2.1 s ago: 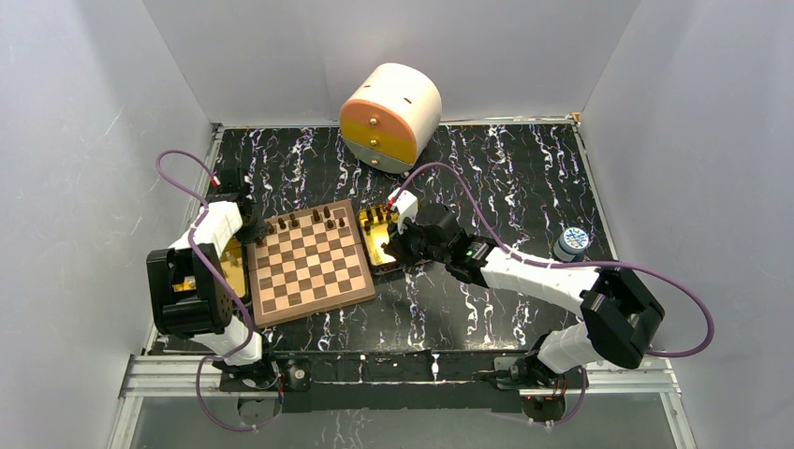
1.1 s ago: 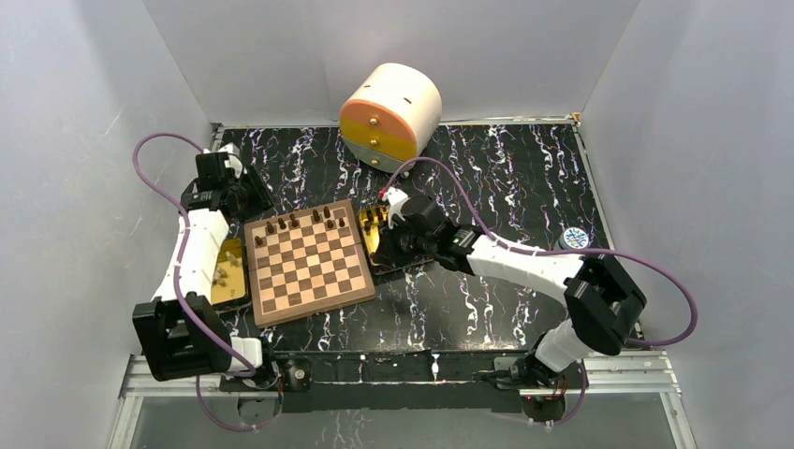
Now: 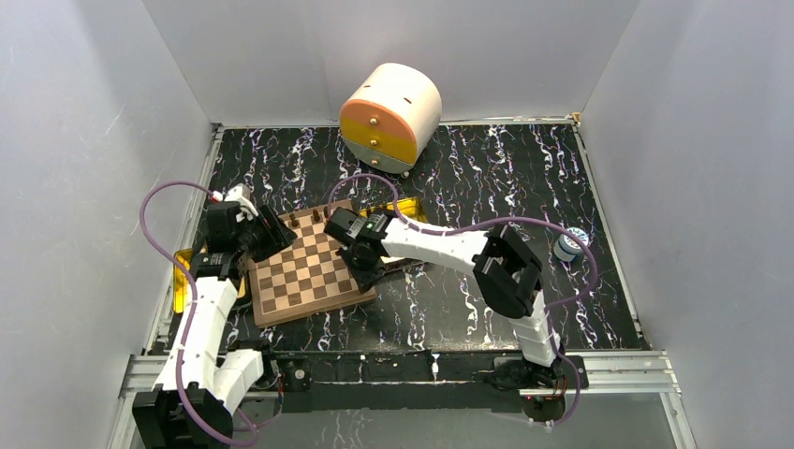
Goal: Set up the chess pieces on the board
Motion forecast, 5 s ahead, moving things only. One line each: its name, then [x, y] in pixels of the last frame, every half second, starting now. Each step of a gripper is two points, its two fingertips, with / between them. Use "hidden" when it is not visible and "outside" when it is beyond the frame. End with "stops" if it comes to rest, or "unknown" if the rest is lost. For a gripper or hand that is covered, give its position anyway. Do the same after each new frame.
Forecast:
robot's left gripper: [279, 243]/[296, 234] [271, 241]/[288, 233] [272, 242]/[290, 234] [288, 248]/[304, 242] [321, 260]/[337, 259] [346, 273]/[357, 274] [351, 272]/[359, 273] [351, 274]/[359, 274] [351, 275]/[357, 275] [351, 276]/[356, 276] [345, 265]/[350, 265]
robot's right gripper: [363, 290]/[366, 288] [358, 285]/[363, 282] [353, 280]/[359, 276] [368, 255]/[377, 251] [410, 237]/[419, 235] [416, 240]/[424, 237] stops

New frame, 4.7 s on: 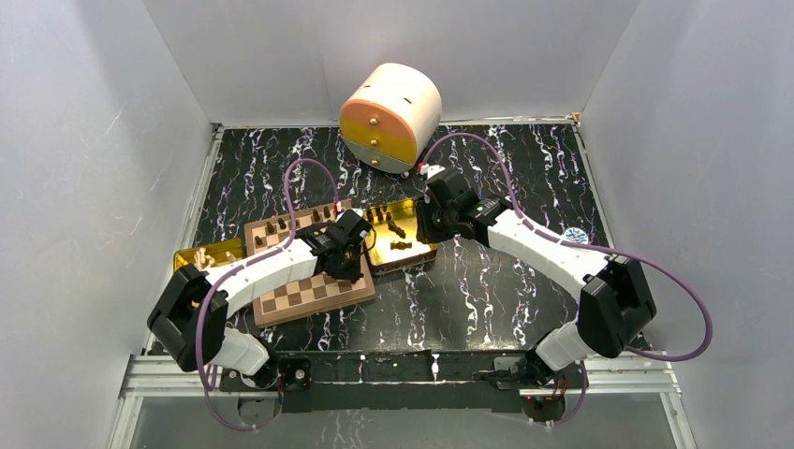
dark chess pawn: [354, 279] hidden hidden hidden [270, 237] [272, 238] [272, 238] [272, 238] hidden hidden hidden
robot's left gripper: [350, 275]/[355, 276] [323, 246]/[328, 245] [277, 227]/[282, 226] [262, 231]/[267, 230] [266, 234]/[271, 233] [266, 236]/[272, 234] [264, 238]/[276, 233] [271, 218]/[294, 207] [286, 241]/[309, 232] stops
robot's right gripper: [418, 237]/[426, 235] [417, 241]/[425, 239] [416, 241]/[424, 239] [414, 241]/[422, 238] [414, 241]/[422, 239] [414, 241]/[421, 239] [414, 241]/[421, 239] [411, 240]/[419, 237] [395, 218]/[403, 215] [387, 213]/[395, 210] [384, 211]/[392, 208]

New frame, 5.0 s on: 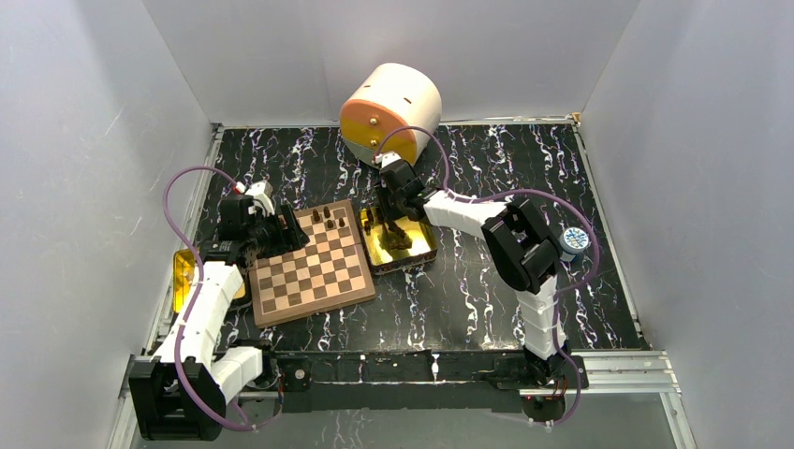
dark chess pawn: [387, 217] [387, 217] hidden hidden hidden hidden [341, 252] stops
robot's left gripper: [284, 244]/[308, 238] [283, 244]/[307, 238] [277, 246]/[306, 237] [267, 235]/[299, 219] [273, 236]/[300, 223] [280, 246]/[302, 236] [309, 243]/[324, 240] [332, 248]/[343, 247] [334, 248]/[343, 247] [336, 249]/[342, 248] [332, 243]/[337, 243]
robot's right gripper: [384, 212]/[392, 209] [388, 212]/[391, 210] [387, 204]/[390, 203] [352, 222]/[356, 220] [339, 249]/[343, 246] [335, 249]/[345, 243] [365, 243]/[376, 236] [392, 242]/[403, 237] stops

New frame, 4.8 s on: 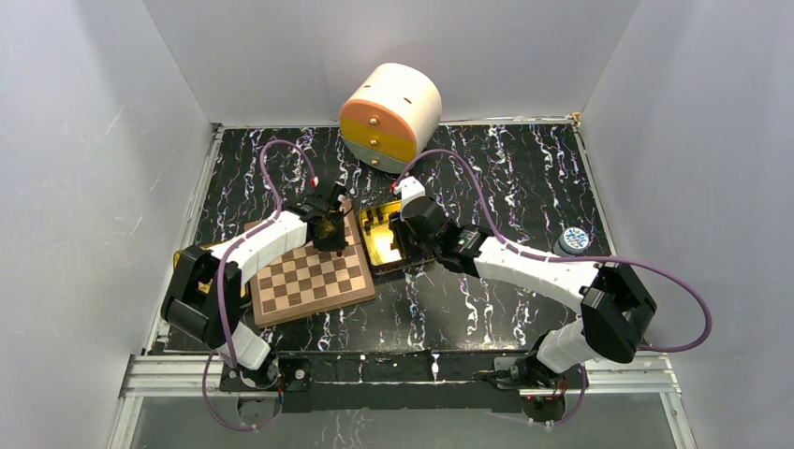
dark chess pawn: [340, 252] hidden hidden [283, 232] [283, 235] [284, 236] [284, 236] hidden hidden hidden hidden
robot's left gripper: [336, 248]/[340, 248] [305, 234]/[310, 233] [278, 226]/[282, 225] [279, 230]/[283, 229] [280, 232]/[284, 231] [278, 233]/[286, 231] [273, 234]/[289, 229] [277, 233]/[298, 226] [286, 254]/[295, 250] [282, 245]/[298, 239] [281, 245]/[298, 240]
robot's right gripper: [395, 240]/[405, 235] [398, 243]/[408, 239] [398, 244]/[407, 239] [398, 243]/[407, 239] [398, 243]/[407, 239] [398, 243]/[407, 239] [398, 243]/[408, 239] [384, 229]/[395, 224] [385, 221]/[394, 218] [381, 213]/[391, 209] [376, 211]/[384, 208]

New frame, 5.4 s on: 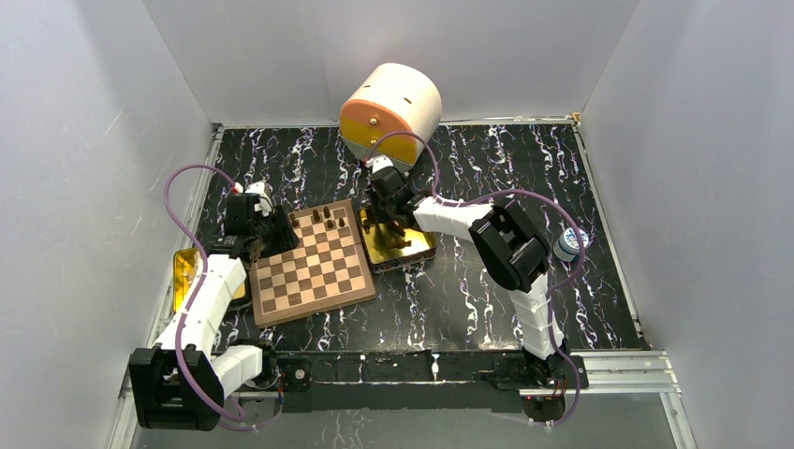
robot's left gripper: [281, 245]/[298, 240] [280, 243]/[296, 238] [276, 242]/[296, 236] [270, 231]/[292, 224] [260, 209]/[284, 201] [260, 211]/[284, 204] [260, 211]/[284, 203] [259, 211]/[284, 204] [259, 212]/[284, 204] [260, 212]/[284, 204] [270, 227]/[294, 219]
robot's right gripper: [377, 212]/[382, 210] [380, 213]/[383, 212] [372, 205]/[376, 204] [331, 207]/[334, 205] [317, 222]/[320, 220] [317, 223]/[320, 221] [316, 226]/[320, 224] [316, 228]/[322, 224] [315, 229]/[323, 224] [314, 223]/[323, 218] [333, 210]/[341, 206]

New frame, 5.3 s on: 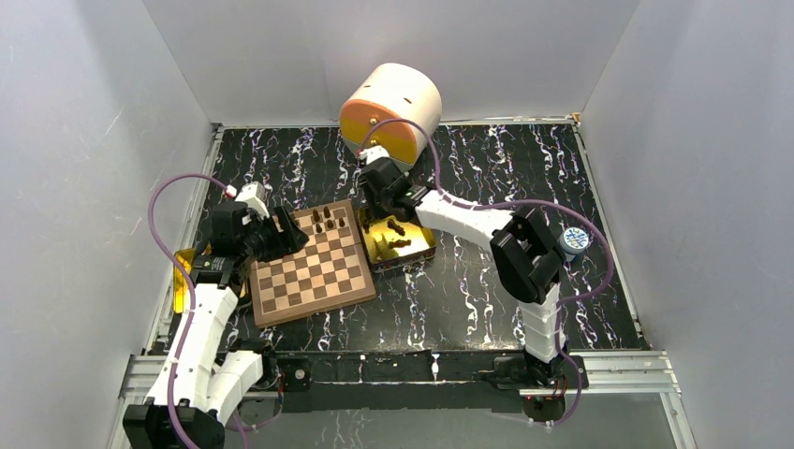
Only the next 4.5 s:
dark chess piece: [366, 226] [366, 226] [366, 226] [366, 226] [366, 226] [368, 225] [369, 219] [364, 210] [348, 204] [342, 212]
robot's right gripper: [372, 208]/[380, 205] [372, 206]/[380, 204] [364, 215]/[372, 212] [363, 226]/[369, 223] [362, 221]/[369, 217] [366, 219]/[370, 217] [367, 213]/[371, 211] [359, 204]/[363, 202] [343, 195]/[347, 193] [339, 205]/[342, 203]

